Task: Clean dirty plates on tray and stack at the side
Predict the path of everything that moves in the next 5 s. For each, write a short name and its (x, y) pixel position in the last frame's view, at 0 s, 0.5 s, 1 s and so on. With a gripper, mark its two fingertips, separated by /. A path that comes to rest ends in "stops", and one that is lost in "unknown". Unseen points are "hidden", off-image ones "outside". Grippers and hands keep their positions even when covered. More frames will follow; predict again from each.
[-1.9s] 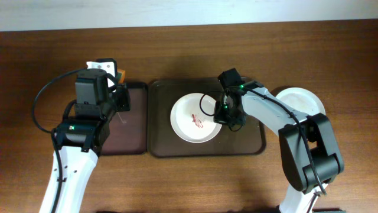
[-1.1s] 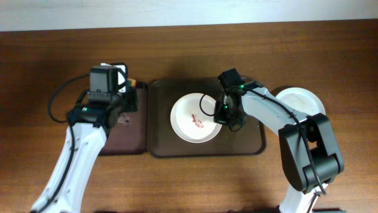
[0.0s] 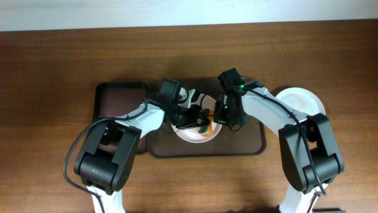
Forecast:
green and orange sponge: (206, 121) (190, 116) (145, 116) (133, 124) stops
white plate: (196, 118) (196, 118) (196, 118) (196, 118) (196, 118) (207, 112) (224, 103) (236, 92) (238, 80) (240, 76) (282, 94)
robot's left gripper: (209, 122)/(209, 122) (195, 117)/(195, 117) (141, 111)/(141, 111) (120, 125)/(145, 124) (127, 121)/(142, 121) (126, 121)/(143, 121) (134, 132)/(134, 132) (123, 116)/(140, 115) (117, 112)/(144, 110) stops
robot's right gripper: (221, 122)/(221, 122) (221, 122)/(221, 122) (221, 123)/(221, 123) (221, 123)/(221, 123) (221, 123)/(221, 123) (234, 111)/(235, 111) (255, 98)/(255, 98) (283, 97)/(283, 97) (264, 85)/(264, 85) (254, 79)/(254, 79) (319, 107)/(319, 108)

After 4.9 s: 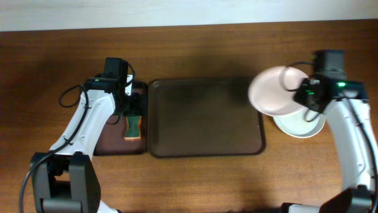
white plate: (279, 91) (295, 108) (298, 111) stops
robot's left gripper: (117, 111)/(144, 109) (117, 111)/(145, 109) (109, 128)/(138, 124) (88, 137)/(123, 135) (84, 140)/(121, 138) (85, 140)/(121, 139) (85, 140)/(121, 139) (85, 140)/(121, 139) (99, 140)/(130, 140) (103, 134)/(134, 135) (103, 134)/(134, 135)
robot's right gripper: (304, 98)/(304, 98) (315, 114)/(328, 127) (252, 116)/(280, 121) (270, 133)/(304, 133) (276, 133)/(312, 133) (272, 123)/(304, 122) (261, 131)/(291, 127) stops

